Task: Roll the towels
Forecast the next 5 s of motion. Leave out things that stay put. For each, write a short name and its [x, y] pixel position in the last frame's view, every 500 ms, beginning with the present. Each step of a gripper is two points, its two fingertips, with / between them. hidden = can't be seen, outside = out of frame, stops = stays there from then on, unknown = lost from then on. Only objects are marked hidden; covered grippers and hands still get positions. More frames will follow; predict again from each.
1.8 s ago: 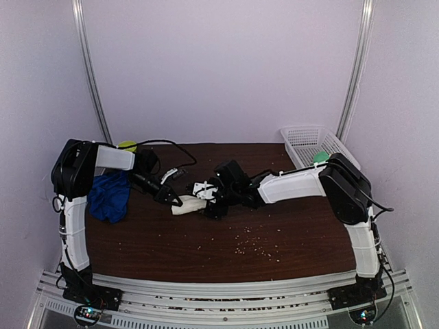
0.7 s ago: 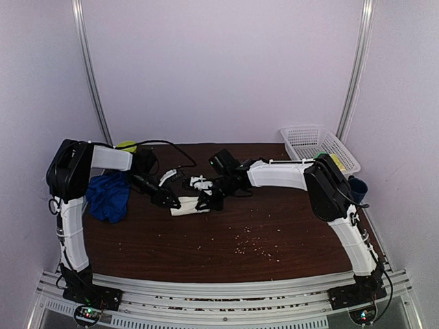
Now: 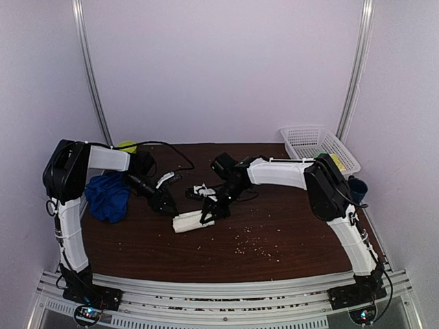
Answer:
white rolled towel: [193, 221] [195, 225] [195, 225] [195, 225] [195, 225] [197, 220] [196, 206] [188, 191] [179, 184] [174, 183] [173, 185]
robot's left gripper: [175, 206]/[177, 214] [185, 215]/[185, 220] [191, 220]/[190, 225] [192, 225]/[192, 227] [193, 225]/[193, 226] [193, 220]/[194, 221] [195, 200]/[196, 201] [186, 188]/[188, 189] [175, 186]/[177, 187] [171, 184]/[172, 185] [171, 185]/[172, 186]
robot's right gripper: [202, 223]/[202, 221] [205, 225]/[204, 223] [205, 224]/[205, 222] [205, 223]/[205, 222] [209, 227]/[212, 217] [230, 210]/[248, 197] [240, 197]/[266, 190] [274, 152]/[301, 154] [324, 140]/[344, 147] [343, 151]/[361, 159] [346, 160]/[358, 166]

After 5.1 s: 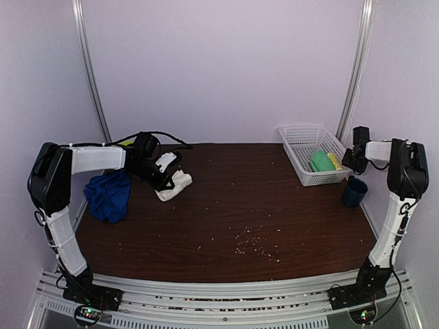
white rolled towel: [173, 186] [173, 186] [172, 169] [171, 152] [183, 154] [202, 167] [207, 175] [210, 178] [212, 181] stops
white plastic basket: [315, 155] [301, 155] [269, 163] [238, 170] [226, 175] stops
green rolled towel: [322, 162] [307, 161] [276, 170] [244, 180] [229, 185] stops
yellow rolled towel: [334, 162] [320, 162] [289, 173] [258, 183] [243, 190] stops
robot's left gripper: [171, 185]/[173, 187] [170, 185]/[172, 186] [169, 163]/[171, 164] [168, 151]/[170, 152] [180, 154]/[182, 155] [201, 164]/[203, 164] [207, 173]/[210, 174] [209, 176]/[211, 176] [210, 180]/[214, 181] [208, 187]/[214, 190] [208, 172]/[218, 177]
robot's right gripper: [346, 162]/[354, 166] [331, 164]/[336, 167] [294, 172]/[300, 175] [257, 185]/[269, 188] [233, 197]/[251, 199] [242, 183]/[268, 188] [247, 186]/[273, 190] [248, 186]/[275, 190] stops

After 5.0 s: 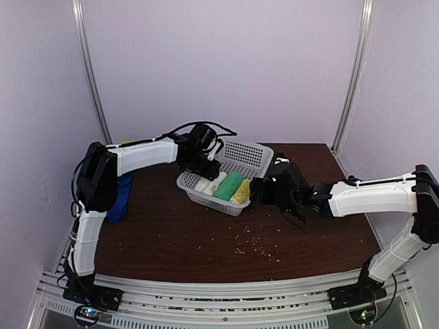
white rolled towel: [211, 184] [211, 184] [211, 184] [211, 184] [226, 187] [247, 193] [253, 196] hidden [264, 190] [284, 182] [299, 174]
white plastic basket: [225, 176] [225, 176] [225, 176] [225, 176] [240, 179] [261, 182] [271, 183] [273, 183] [278, 180] [295, 172] [308, 165]
green rolled towel: [228, 186] [228, 186] [228, 186] [228, 186] [244, 189] [267, 194] [274, 196] hidden [284, 190] [302, 180] [315, 173]
yellow rolled towel: [241, 192] [241, 192] [241, 192] [241, 192] [259, 195] [279, 199] hidden hidden hidden hidden hidden
robot's left gripper: [208, 172]/[218, 176] [198, 152]/[211, 157] [165, 151]/[183, 155] [186, 168]/[199, 170] [210, 180]/[222, 183] [234, 189]/[245, 192] [219, 171]/[230, 173] [143, 154]/[159, 159] [114, 167]/[131, 170] stops
robot's right gripper: [250, 185]/[277, 188] [253, 183]/[280, 186] [242, 181]/[269, 184] [256, 174]/[284, 178] [261, 175]/[290, 178] [264, 177]/[293, 177] [240, 181]/[271, 176] [223, 193]/[251, 185] [239, 204]/[265, 194] [272, 192]/[297, 182] [289, 183]/[311, 172]

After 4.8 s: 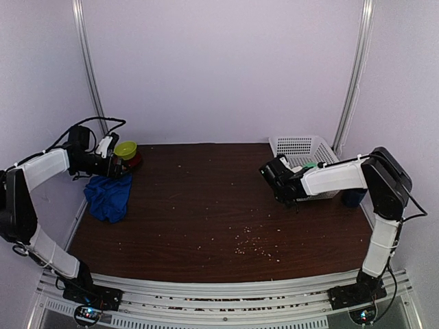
white rolled towel: [297, 176] [302, 171] [310, 166] hidden hidden [314, 164] stops
white plastic basket: [305, 167] [312, 162] [320, 157] [323, 156] stops
green rolled towel: [313, 174] [319, 169] [326, 165] hidden hidden [329, 162] stops
blue towel: [109, 195] [109, 195] [109, 195] [109, 195] [109, 195] [109, 195] [111, 195] [137, 193] [154, 194] [155, 194] [160, 194]
robot's left gripper: [115, 168]/[131, 171] [116, 171]/[133, 174] [116, 171]/[133, 174] [106, 172]/[124, 179] [87, 188]/[104, 192] [97, 196]/[102, 198] [100, 189]/[101, 190] [173, 169]/[173, 169] [198, 183]/[198, 183] [203, 185]/[203, 185] [203, 185]/[203, 185]
robot's right gripper: [286, 185]/[309, 175] [291, 184]/[310, 171] [299, 176]/[317, 164] [303, 174]/[321, 161] [262, 150]/[287, 137] [237, 172]/[263, 155] [229, 175]/[256, 158] [198, 189]/[223, 171] [180, 200]/[207, 184] [199, 196]/[210, 189] [190, 186]/[208, 177]

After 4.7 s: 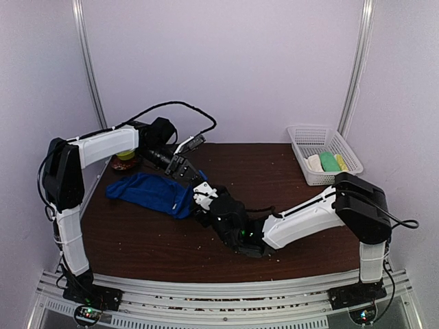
blue towel: [156, 194] [163, 193] [171, 193] [178, 192] [188, 195] [198, 198] [206, 201] [206, 201] [207, 201] [205, 198] [199, 193]
robot's left gripper: [203, 182]/[203, 182] [202, 185]/[202, 186] [205, 176]/[201, 180] [157, 139]/[167, 151] [144, 175]/[158, 187] [159, 180]/[171, 190] [149, 192]/[158, 201] [147, 202]/[152, 206] [148, 205]/[151, 207] [149, 202]/[150, 202] [126, 140]/[126, 140]
robot's right gripper: [192, 198]/[212, 186] [196, 186]/[203, 182] [203, 186]/[204, 185] [240, 168]/[240, 168] [263, 188]/[264, 187] [262, 190]/[262, 190] [259, 191]/[260, 191] [257, 192]/[258, 192] [257, 193]/[257, 192] [257, 193]/[258, 193] [272, 162]/[273, 162]

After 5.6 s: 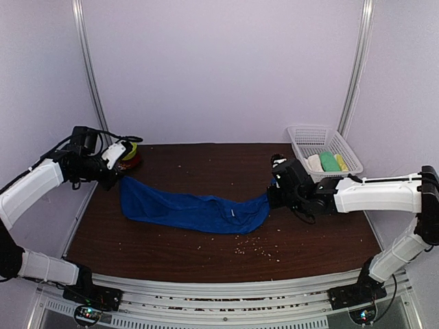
blue towel: [196, 209] [207, 213] [209, 214] [209, 214] [209, 214] [208, 207] [205, 216] [202, 218] stops
robot's left gripper: [122, 175]/[122, 175] [127, 194]/[127, 195] [128, 199]/[128, 199] [127, 196]/[127, 196] [126, 194]/[126, 194] [113, 184]/[114, 184] [112, 186]/[112, 186] [113, 187]/[113, 187] [115, 190]/[115, 190] stops
robot's right gripper: [272, 189]/[275, 189] [255, 204]/[273, 193] [231, 212]/[243, 201] [235, 213]/[243, 207] [243, 204]/[243, 204] [257, 180]/[257, 180] [249, 227]/[253, 224] [247, 232]/[259, 218] [236, 235]/[245, 217] [246, 238]/[252, 226] [253, 227]/[253, 227]

